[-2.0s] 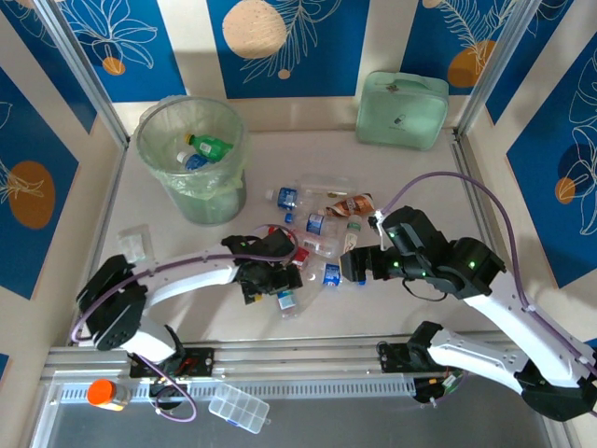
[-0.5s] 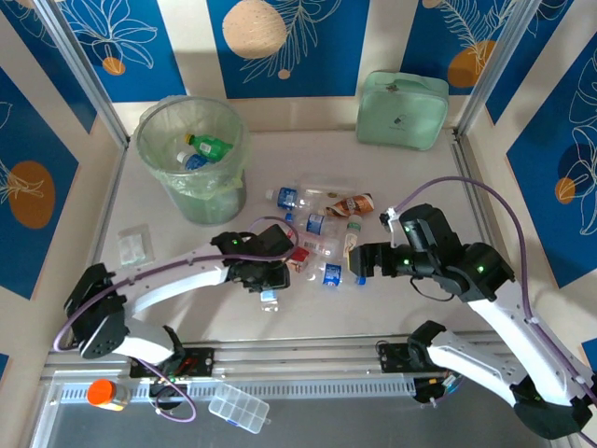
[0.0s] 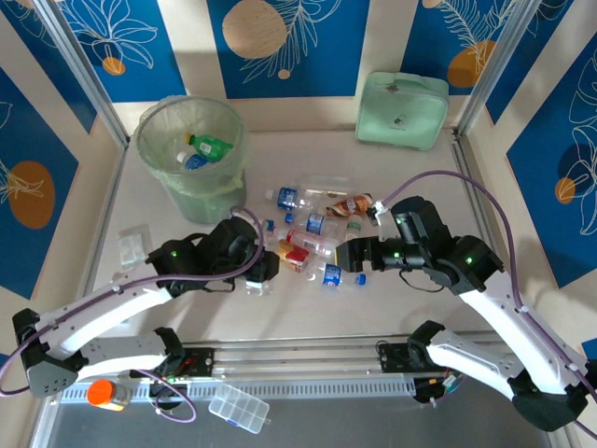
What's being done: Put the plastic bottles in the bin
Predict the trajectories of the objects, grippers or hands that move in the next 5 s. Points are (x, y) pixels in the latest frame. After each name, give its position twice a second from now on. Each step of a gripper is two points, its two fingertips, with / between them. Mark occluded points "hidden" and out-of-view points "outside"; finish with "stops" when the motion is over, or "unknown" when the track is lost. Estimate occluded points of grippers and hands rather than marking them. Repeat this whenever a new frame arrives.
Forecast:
clear bottle with light blue label: (261, 259) (257, 187) (206, 131) (196, 143) (190, 157) (190, 165) (189, 171) hidden hidden (188, 175) (188, 175)
robot's left gripper: (262, 260)/(276, 263) (263, 193)/(277, 193) (213, 132)/(222, 122) (187, 134)/(196, 121) (182, 175)/(191, 164) (183, 195)/(195, 179) (177, 187)/(195, 161) (172, 169)/(190, 138) (204, 186)/(232, 175) (209, 257)/(234, 251) (202, 283)/(227, 274)
robot's right gripper: (338, 254)/(366, 249) (333, 240)/(361, 235) (330, 231)/(360, 226) (334, 232)/(366, 227) (336, 232)/(367, 228) (337, 234)/(369, 230) (341, 235)/(373, 231) (341, 236)/(373, 232) (337, 240)/(368, 234) (316, 256)/(345, 246) (310, 272)/(337, 254)

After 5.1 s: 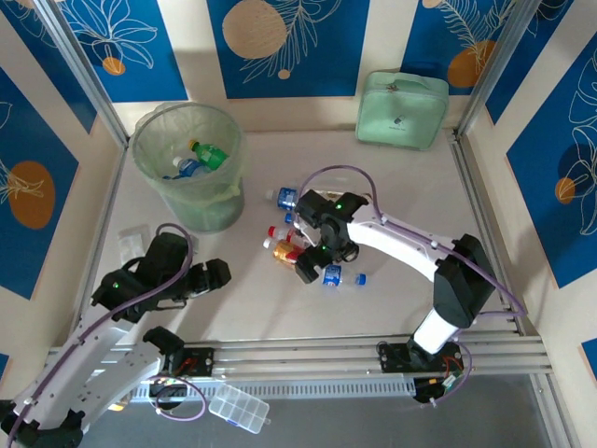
Pepsi bottle with blue cap: (335, 275) (335, 281) (337, 288) (339, 292) (337, 289) (327, 272) (315, 242) (309, 231) (303, 221) (296, 212) (282, 207)
robot's left gripper: (203, 283)/(227, 274) (202, 285)/(228, 276) (205, 284)/(231, 275) (206, 284)/(231, 275) (211, 282)/(237, 273) (225, 263)/(249, 259) (267, 222)/(288, 236) (296, 219)/(313, 236) (305, 215)/(315, 224) (297, 211)/(308, 220) (282, 210)/(294, 217)
robot's right gripper: (311, 276)/(337, 256) (316, 288)/(337, 262) (320, 301)/(333, 275) (319, 299)/(333, 278) (318, 287)/(339, 278) (310, 264)/(330, 259) (298, 221)/(314, 222) (295, 201)/(306, 205) (291, 198)/(302, 203) (294, 197)/(311, 202) (312, 200)/(331, 202)

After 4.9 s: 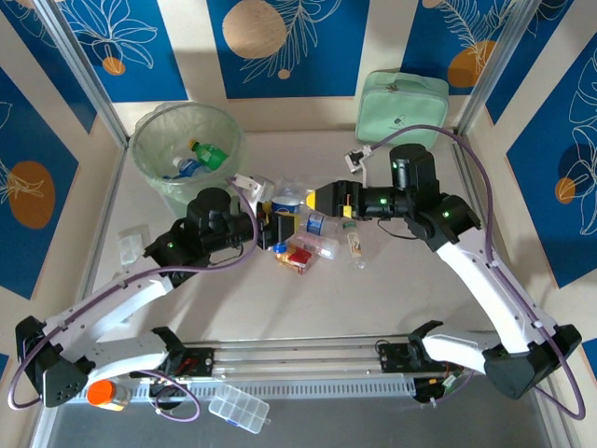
Pepsi bottle with blue cap: (286, 210) (254, 183) (216, 132) (195, 92) (191, 111) (195, 142) (196, 153) (195, 158) stops
robot's left gripper: (286, 209)/(298, 217) (257, 184)/(272, 188) (215, 141)/(232, 135) (198, 91)/(214, 80) (187, 105)/(198, 90) (196, 156)/(202, 140) (202, 165)/(212, 143) (198, 158)/(212, 128) (182, 147)/(199, 112) (174, 150)/(201, 122) (206, 200)/(241, 191)
robot's right gripper: (308, 200)/(327, 203) (325, 208)/(349, 212) (335, 223)/(363, 227) (341, 231)/(369, 233) (345, 234)/(374, 235) (345, 234)/(374, 235) (344, 232)/(373, 233) (345, 226)/(374, 226) (347, 226)/(376, 225) (345, 224)/(373, 225) (337, 224)/(365, 228)

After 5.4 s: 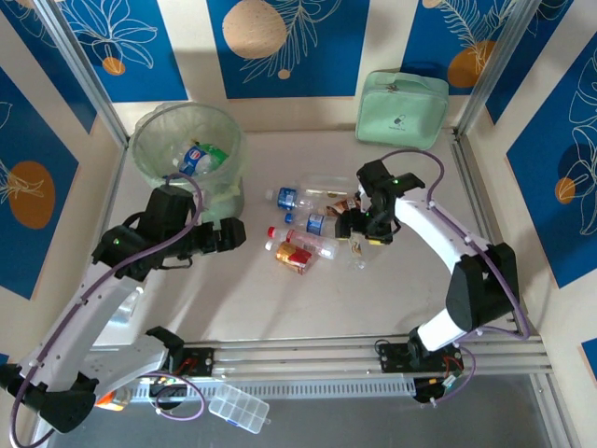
clear bottle with green neck band: (354, 242) (354, 242) (354, 238) (350, 230) (335, 220) (322, 211) (317, 206) (314, 205) (303, 198) (289, 189) (215, 137)
robot's left gripper: (209, 239)/(241, 232) (208, 241)/(241, 235) (211, 242)/(244, 235) (217, 231)/(249, 224) (261, 205)/(284, 205) (304, 192)/(310, 199) (315, 189)/(313, 202) (324, 169)/(323, 176) (323, 166)/(322, 170) (279, 145)/(286, 149) (186, 111)/(198, 104)
robot's right gripper: (343, 238)/(370, 241) (346, 256)/(372, 254) (349, 257)/(367, 253) (348, 249)/(366, 248) (330, 237)/(344, 234) (317, 231)/(326, 227) (313, 226)/(317, 221) (313, 231)/(316, 225) (312, 233)/(321, 222) (329, 221)/(350, 210) (339, 223)/(366, 219)

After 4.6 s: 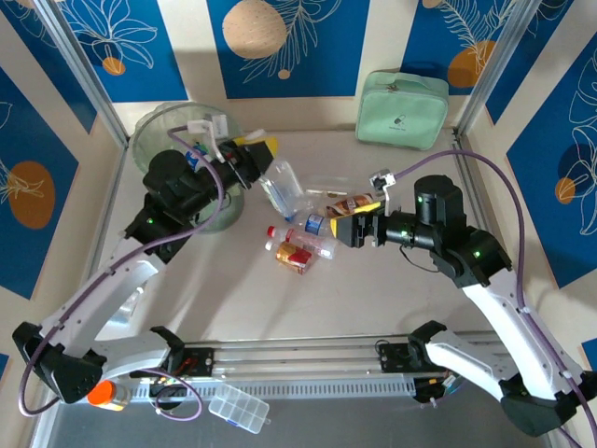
Pepsi bottle with blue cap: (195, 161) (195, 161) (195, 161) (193, 161) (189, 161) (182, 161) stops
clear bottle with green neck band: (279, 180) (200, 126) (187, 123) (196, 138) (205, 151) (209, 156) (209, 156) hidden (209, 156) stops
robot's left gripper: (265, 137)/(274, 139) (174, 106)/(186, 98) (161, 108)/(171, 97) (183, 129)/(192, 119) (190, 140)/(200, 130) (186, 133)/(202, 118) (196, 127)/(215, 117) (235, 178)/(256, 173) (201, 225)/(221, 219) (188, 240)/(210, 234) (187, 241)/(210, 235)
robot's right gripper: (332, 221)/(356, 211) (341, 224)/(369, 219) (344, 232)/(372, 228) (344, 240)/(372, 236) (343, 241)/(371, 236) (345, 237)/(374, 231) (341, 230)/(370, 223) (319, 239)/(342, 233) (288, 265)/(310, 252) (286, 264)/(306, 247) (286, 271)/(304, 255)

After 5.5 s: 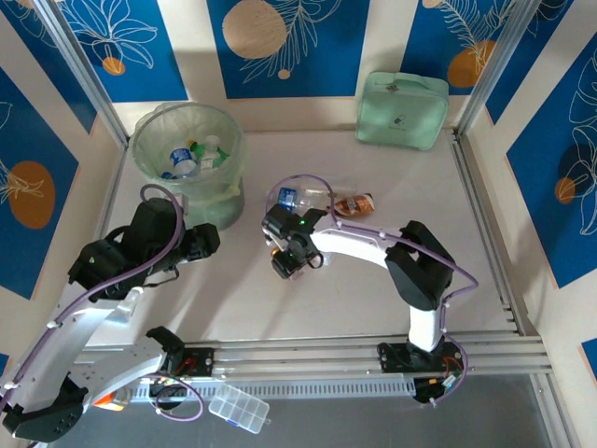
bottle with gold and red label: (285, 259) (283, 245) (292, 234) (299, 224) (298, 223) (298, 224) (298, 224) (297, 219) (277, 191) (227, 143) (209, 155)
robot's left gripper: (190, 239)/(213, 234) (225, 222)/(249, 220) (268, 204)/(285, 202) (286, 196)/(295, 193) (289, 198)/(297, 195) (291, 198)/(296, 196) (291, 198)/(296, 196) (291, 196)/(296, 194) (267, 162)/(273, 159) (193, 110)/(201, 104) (143, 125)/(152, 118)
robot's right gripper: (286, 269)/(300, 258) (284, 258)/(298, 246) (293, 248)/(307, 236) (298, 239)/(313, 228) (298, 238)/(312, 227) (298, 240)/(312, 229) (297, 240)/(314, 227) (296, 241)/(319, 225) (306, 241)/(333, 223) (326, 243)/(355, 228) (335, 249)/(365, 234)

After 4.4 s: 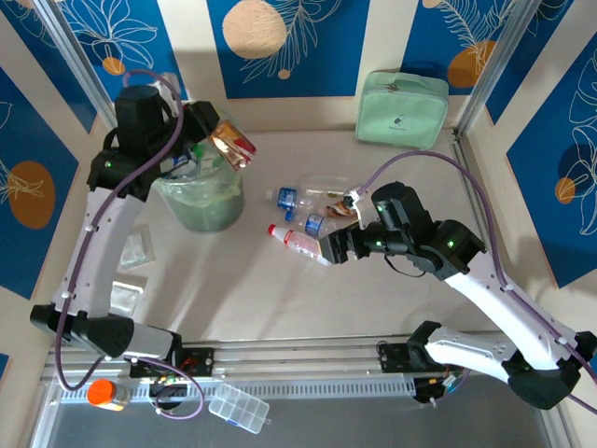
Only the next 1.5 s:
bottle with gold and red label: (230, 141) (213, 153) (195, 165) (185, 172)
robot's left gripper: (207, 116)/(214, 111) (145, 115)/(154, 107) (154, 149)/(162, 143) (160, 172)/(174, 156)
robot's right gripper: (323, 242)/(352, 226) (333, 248)/(364, 233) (336, 249)/(366, 234) (337, 252)/(367, 236)

